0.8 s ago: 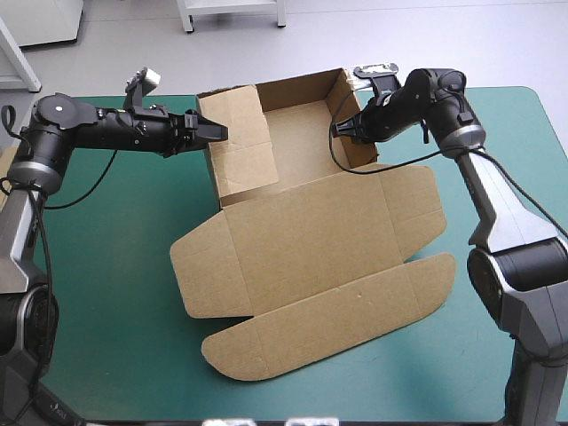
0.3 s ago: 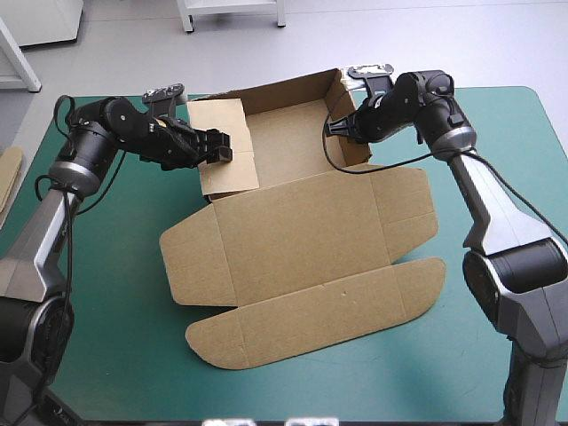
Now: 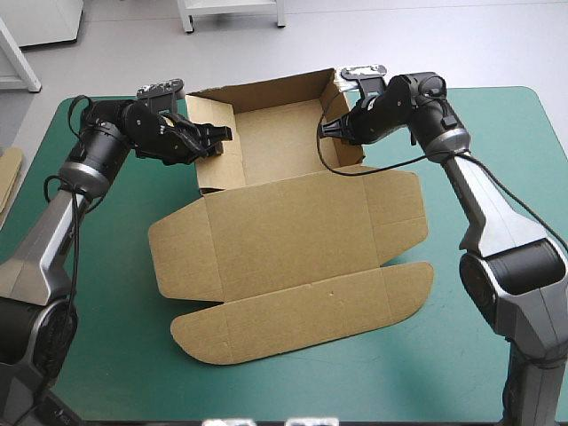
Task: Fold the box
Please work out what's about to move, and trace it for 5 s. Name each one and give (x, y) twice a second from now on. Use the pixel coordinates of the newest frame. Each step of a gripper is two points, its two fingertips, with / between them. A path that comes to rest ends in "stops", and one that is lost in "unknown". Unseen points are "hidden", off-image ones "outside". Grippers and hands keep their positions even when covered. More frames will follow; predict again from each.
brown cardboard box with lid: (289, 223) (286, 229) (294, 242) (294, 254) (296, 263) stops
left gripper: (211, 146)/(222, 151) (192, 157)/(208, 161) (202, 171)/(210, 174) (210, 179)/(216, 182) (215, 188)/(220, 191) (215, 188)/(220, 191) (209, 181)/(227, 186) (200, 163)/(225, 172) (186, 142)/(214, 151) (159, 167)/(192, 174) (125, 217)/(167, 223)
right gripper: (343, 140)/(349, 139) (345, 149)/(351, 148) (350, 158)/(355, 157) (352, 174)/(358, 173) (351, 184)/(357, 183) (351, 184)/(357, 183) (343, 183)/(366, 179) (338, 173)/(372, 165) (342, 157)/(379, 148) (344, 160)/(380, 152) (342, 176)/(378, 167)

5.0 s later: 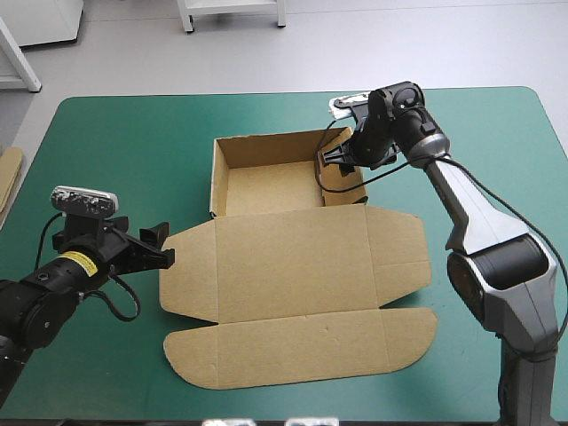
brown cardboard box with lid: (296, 262) (296, 262) (308, 256) (329, 246) (350, 236) (412, 228) (466, 227) (489, 238) (488, 236) (485, 226) (481, 223)
left gripper: (125, 217)/(167, 223) (125, 219)/(167, 225) (122, 220)/(164, 227) (118, 221)/(160, 228) (113, 221)/(156, 229) (112, 216)/(154, 224) stops
right gripper: (343, 176)/(378, 167) (337, 185)/(372, 179) (350, 180)/(378, 177) (376, 167)/(394, 165) (402, 155)/(409, 154) (481, 153)/(486, 153) (552, 169)/(557, 170) (566, 189)/(566, 191) (566, 195)/(566, 197) (552, 197)/(566, 207) (548, 186)/(566, 199)

